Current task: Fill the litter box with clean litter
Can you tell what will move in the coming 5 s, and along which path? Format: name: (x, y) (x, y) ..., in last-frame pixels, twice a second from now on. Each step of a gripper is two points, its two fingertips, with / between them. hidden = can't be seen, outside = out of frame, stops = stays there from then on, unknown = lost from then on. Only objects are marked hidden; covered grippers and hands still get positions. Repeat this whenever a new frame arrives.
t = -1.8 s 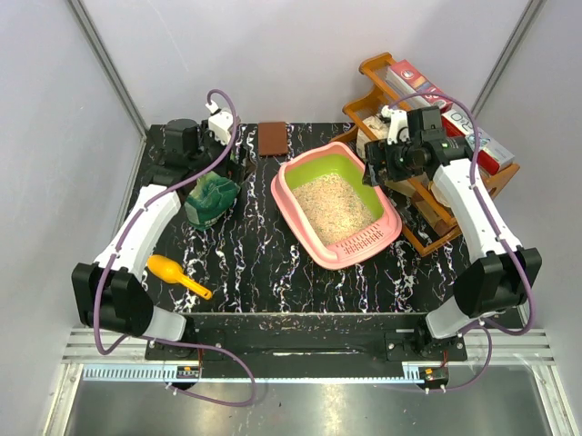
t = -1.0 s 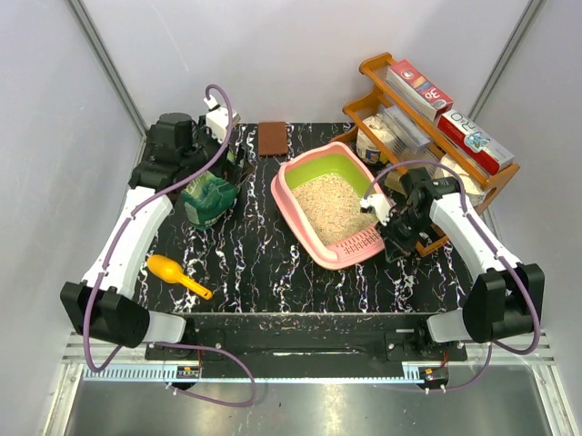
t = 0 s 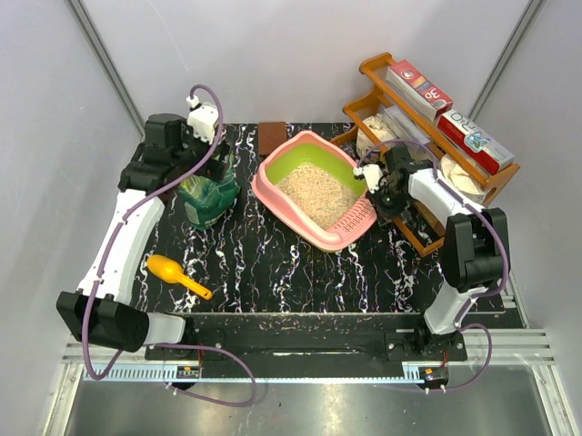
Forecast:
pink and green litter box: (318, 191) (318, 191) (318, 191) (318, 191) (314, 182) (311, 177) stops
green litter bag: (210, 193) (211, 193) (213, 194) (225, 213) (233, 222) (238, 221) stops
black bag clip: hidden hidden (225, 163) (237, 181) (247, 190) (255, 191) (257, 191) (259, 191) (259, 191) (258, 191) (284, 190)
robot's left gripper: (197, 149)/(228, 164) (186, 169)/(211, 178) (209, 182)/(209, 182) (217, 209)/(217, 209) (225, 212)/(225, 212) (231, 206)/(231, 206) (216, 162)/(236, 183) (202, 161)/(229, 175) stops
robot's right gripper: (380, 224)/(380, 224) (365, 207)/(384, 196) (329, 206)/(332, 199) (353, 257)/(353, 254) (349, 236)/(350, 234) (339, 227)/(350, 211) (295, 175)/(301, 157) (269, 190)/(267, 166) (262, 193)/(259, 178) (259, 189)/(258, 186) (255, 170)/(255, 170)

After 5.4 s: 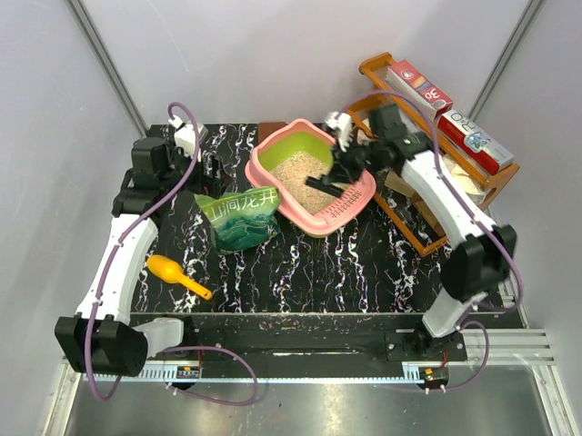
green litter bag: (241, 219) (241, 218) (241, 218) (241, 218) (240, 215) (237, 211) (236, 208) (236, 207) (236, 208) stops
black bag clip: (325, 186) (354, 252) (366, 272) stops
robot's left gripper: (205, 168)/(232, 178) (207, 162)/(234, 170) (192, 156)/(221, 158) (181, 202)/(194, 182) (212, 185)/(214, 176) (216, 162)/(216, 162) (213, 159)/(213, 159) (214, 159)/(214, 159) (202, 145)/(213, 153) (215, 169)/(220, 180) (221, 181)/(221, 181)
robot's right gripper: (326, 180)/(326, 180) (363, 257)/(363, 257) (366, 268)/(372, 262) (361, 235)/(374, 217) (334, 211)/(344, 197) (254, 171)/(261, 155) (235, 174)/(238, 162) (233, 181)/(233, 165) (222, 179)/(222, 179) (221, 178)/(221, 178) (239, 152)/(246, 141)

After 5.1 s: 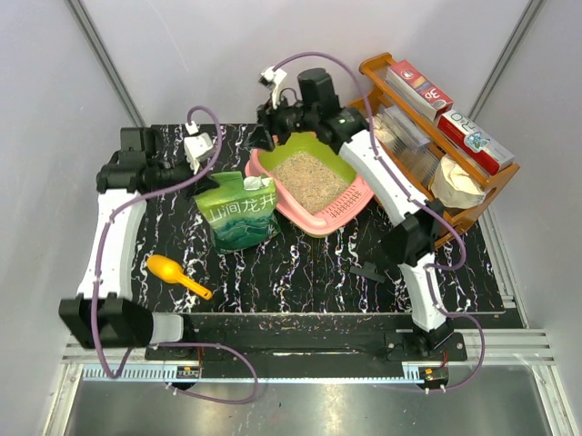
green litter bag: (238, 212) (239, 213) (241, 213) (239, 212) (235, 207) (229, 204) (229, 204) (230, 205) (233, 206) (232, 202) (232, 200)
robot's left gripper: (220, 183)/(220, 183) (223, 184)/(223, 184) (224, 185)/(224, 185) (222, 185)/(222, 185) (212, 180)/(212, 180) (209, 184)/(209, 184) (215, 183)/(215, 183) (215, 186)/(215, 186) (213, 192)/(213, 192) (187, 186)/(210, 207) (187, 244)/(195, 276)
robot's right gripper: (245, 146)/(253, 135) (251, 180)/(265, 169) (256, 189)/(273, 178) (269, 189)/(269, 189) (258, 178)/(258, 178) (237, 160)/(250, 151) (242, 174)/(256, 164) (257, 172)/(279, 161) (262, 169)/(284, 154) (285, 135)/(312, 122) (323, 141)/(349, 130)

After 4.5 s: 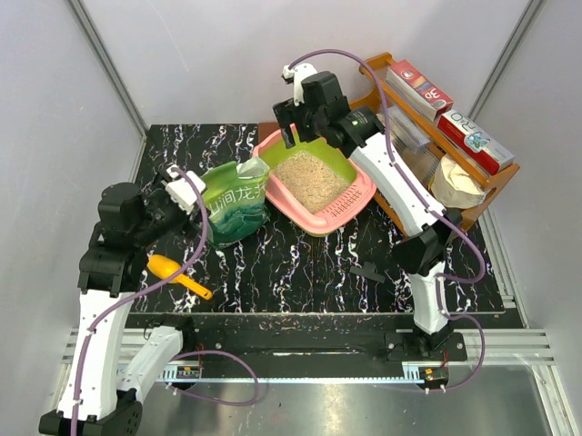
yellow plastic scoop: (176, 275) (176, 275) (176, 275) (177, 274) (182, 269) (187, 273) (200, 259) (226, 224) (262, 172) (278, 164) (291, 141)
robot's left gripper: (186, 187)/(209, 209) (188, 247)/(195, 279) (186, 261)/(180, 290) (172, 252)/(166, 275) (174, 253)/(172, 273) (185, 261)/(185, 286) (189, 270)/(190, 288) (217, 219)/(224, 240) (257, 172)/(266, 185) (275, 171)/(281, 182) (276, 154)/(284, 167)
robot's right gripper: (285, 135)/(312, 122) (324, 143)/(349, 132) (330, 170)/(354, 153) (331, 171)/(354, 154) (325, 175)/(347, 159) (324, 178)/(345, 163) (325, 180)/(345, 165) (319, 169)/(336, 153) (304, 141)/(312, 124) (284, 146)/(290, 135) (288, 132)/(291, 129)

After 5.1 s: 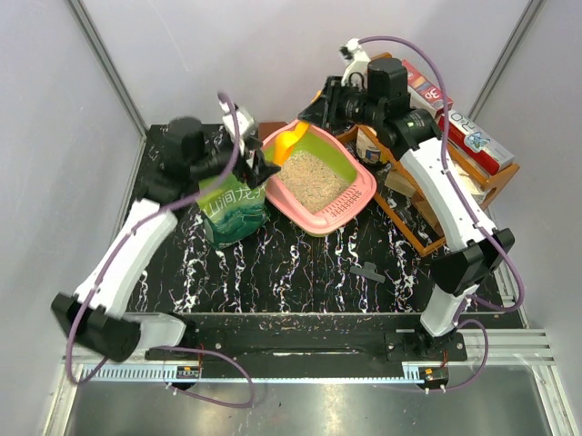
yellow plastic scoop: (295, 133) (312, 124) (317, 126) (324, 125) (315, 153) (318, 164) (325, 163) (332, 161) (334, 161) (334, 161) (338, 147)
robot's left gripper: (264, 144)/(281, 166) (281, 127)/(299, 154) (303, 123)/(310, 135) (304, 121)/(304, 121) (305, 151)/(305, 151) (311, 158)/(311, 158) (321, 153)/(321, 153) (329, 152)/(329, 152) (329, 151)/(329, 151) (330, 152)/(330, 152) (259, 124)/(281, 152)
robot's right gripper: (302, 116)/(307, 116) (329, 103)/(335, 107) (330, 111)/(336, 115) (319, 105)/(344, 115) (353, 113)/(378, 99) (345, 130)/(360, 130) (344, 134)/(354, 136) (344, 143)/(351, 146) (346, 145)/(351, 147) (347, 148)/(350, 149) (349, 131)/(353, 131)

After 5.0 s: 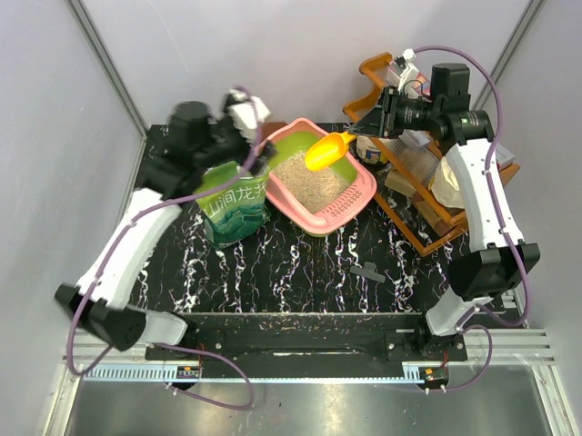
green litter bag: (231, 203) (231, 203) (231, 207) (232, 215) (232, 220) stops
yellow plastic scoop: (338, 146) (309, 145) (285, 154) (266, 171) (255, 183) (252, 189) (249, 194) hidden (261, 193) (271, 186) (272, 183)
robot's left gripper: (255, 122)/(277, 151) (208, 152)/(231, 176) (209, 178)/(213, 182) (213, 195)/(213, 195) (205, 217)/(205, 217) (205, 204)/(205, 204) (209, 201)/(209, 201) (214, 200)/(214, 200) (217, 200)/(217, 200) (217, 199)/(217, 199) (216, 195)/(216, 195)
robot's right gripper: (349, 131)/(353, 131) (327, 123)/(331, 121) (274, 131)/(279, 129) (260, 161)/(264, 157) (246, 191)/(251, 186) (246, 192)/(251, 188) (250, 193)/(256, 190) (247, 205)/(252, 204) (266, 186)/(269, 189) (278, 176)/(281, 180) (283, 169)/(285, 173)

